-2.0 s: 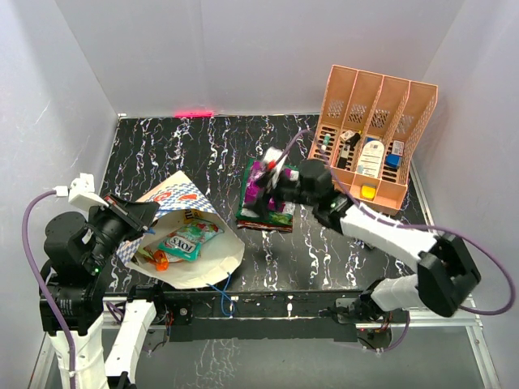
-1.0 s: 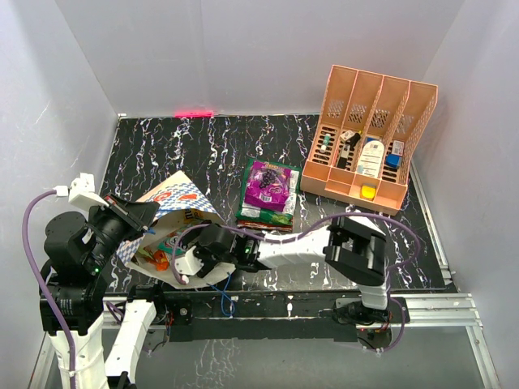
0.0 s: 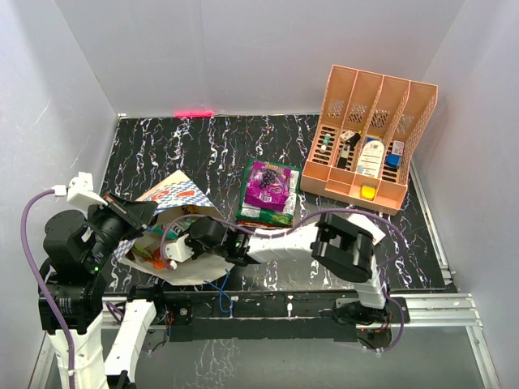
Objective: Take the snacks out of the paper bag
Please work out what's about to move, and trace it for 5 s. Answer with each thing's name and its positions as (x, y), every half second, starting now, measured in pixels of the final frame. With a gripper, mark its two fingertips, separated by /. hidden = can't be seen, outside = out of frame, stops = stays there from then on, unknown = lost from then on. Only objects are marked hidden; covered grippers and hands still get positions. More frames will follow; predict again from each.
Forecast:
teal Fox's candy packet: (180, 233) (211, 242) (250, 188) (266, 162) (270, 168) (272, 175) (271, 177) (264, 176) stops
robot's left gripper: (154, 202)/(155, 201) (153, 201)/(153, 201) (150, 202)/(151, 202) (148, 202)/(148, 202) (146, 203)/(147, 202) (145, 203)/(145, 203) (145, 203)/(146, 203) (144, 203)/(144, 203) (144, 203)/(145, 203) (149, 202)/(149, 202) (152, 199)/(153, 199)
robot's right gripper: (193, 230)/(192, 226) (215, 243)/(214, 238) (261, 197)/(264, 192) (274, 158)/(276, 155) (272, 170)/(273, 166) (271, 174)/(272, 170) (270, 182)/(270, 178) (261, 197)/(265, 181) (261, 203)/(269, 180) (243, 240)/(241, 204) (181, 274)/(177, 237)

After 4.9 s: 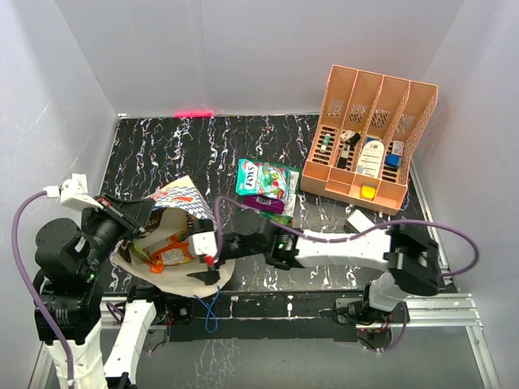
brown Kettle chips bag: (144, 230) (146, 230) (148, 230) (148, 232) (149, 233) (149, 233) (148, 233) (156, 229) (174, 250) (189, 260) (194, 269)
orange snack packet: (171, 252) (171, 254) (171, 254) (171, 254) (171, 254) (172, 254) (170, 254) (172, 253) (167, 260) (163, 259) (162, 259)
small light green packet: (141, 253) (142, 254) (139, 254) hidden hidden hidden hidden (139, 252) (138, 267) hidden hidden
robot's left gripper: (152, 199)/(153, 198) (154, 199)/(155, 199) (154, 199)/(155, 199) (153, 199)/(154, 199) (148, 201)/(149, 201) (149, 200)/(150, 200) (152, 199)/(153, 199) (141, 203)/(142, 202) (139, 202)/(139, 201) (143, 201)/(144, 201) (145, 201)/(146, 200)
robot's right gripper: (186, 274)/(180, 237) (160, 253)/(160, 220) (149, 252)/(143, 223) (130, 233)/(130, 216) (148, 222)/(148, 220) (141, 241)/(141, 210) (125, 237)/(126, 212) (146, 226)/(146, 223) (169, 245)/(169, 242) (192, 263)/(187, 251) (219, 290)/(204, 262)

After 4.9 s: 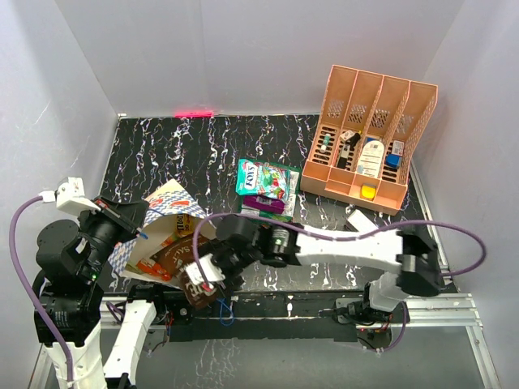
brown Kettle chips bag: (193, 269) (199, 270) (200, 271) (198, 267) (193, 263) (194, 256) (218, 243) (244, 168) (266, 144) (270, 153) (275, 162)
robot's right gripper: (214, 286)/(200, 261) (235, 296)/(224, 270) (237, 292)/(228, 265) (226, 280)/(222, 253) (212, 269)/(211, 243) (203, 257)/(203, 256) (209, 234)/(210, 231) (267, 135)/(269, 133) (277, 118)/(278, 116) (275, 139)/(276, 138) (270, 162)/(272, 159)

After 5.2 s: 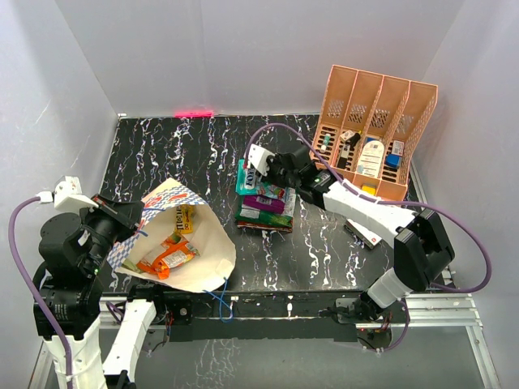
blue checkered paper bag: (174, 239) (174, 239) (176, 239) (177, 239) (175, 238) (174, 222) (186, 224) stops
orange snack packet: (169, 257) (169, 257) (169, 257) (169, 257) (168, 257) hidden (182, 229) (180, 227) (181, 229) (187, 240) (204, 249)
small light green packet: (132, 265) (132, 265) (134, 266) (134, 267) (134, 267) hidden (155, 224) (155, 226) (157, 223) (166, 218) (173, 223)
yellow M&M's packet: (184, 219) (184, 219) (184, 219) (184, 219) (184, 218) (190, 204) (212, 207) stops
robot's left gripper: (139, 202)/(140, 201) (139, 202)/(140, 201) (151, 206)/(151, 206) (155, 210)/(156, 209) (155, 188)/(155, 188) (164, 132)/(165, 132) (179, 170)/(179, 170) (178, 182)/(178, 182) (176, 184)/(177, 184) (170, 186)/(171, 186) (168, 186)/(169, 186)
robot's right gripper: (268, 173)/(269, 168) (266, 204)/(271, 191) (263, 222)/(269, 208) (248, 239)/(248, 215) (200, 266)/(197, 254) (181, 252)/(181, 240) (179, 265)/(179, 249) (188, 251)/(188, 229) (183, 231)/(183, 225) (182, 236)/(182, 234) (217, 243)/(217, 240)

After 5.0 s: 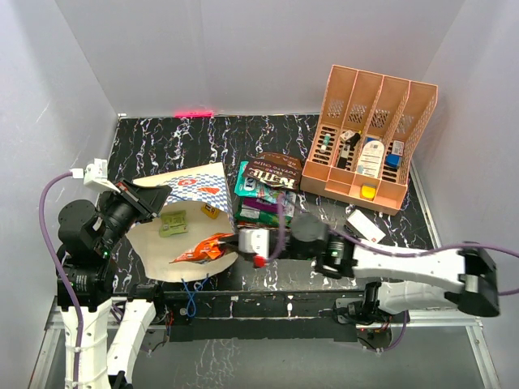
orange snack packet: (204, 249) (237, 196) (287, 170) (312, 186) hidden (317, 220) stops
robot's right gripper: (217, 243)/(217, 240) (256, 194)/(258, 192) (302, 173)/(304, 172) (328, 193)/(330, 192) (310, 215)/(322, 206) (285, 214)/(301, 190) (206, 300)/(197, 269) (169, 260)/(167, 236) (179, 238)/(178, 219) (176, 235)/(175, 219) (178, 226)/(178, 224)

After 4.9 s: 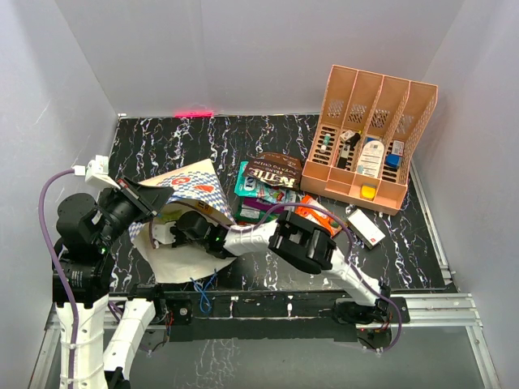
small light green packet: (170, 220) (176, 238) (226, 265) (281, 186) hidden hidden (307, 199) stops
robot's right gripper: (176, 225)/(176, 222) (186, 239)/(186, 237) (235, 264)/(234, 261) (292, 192)/(294, 191) (324, 200)/(326, 199) (302, 214)/(306, 212) (298, 202)/(322, 195) (252, 247)/(255, 216) (193, 260)/(191, 239) (193, 235)/(197, 221) (195, 228)/(203, 213)

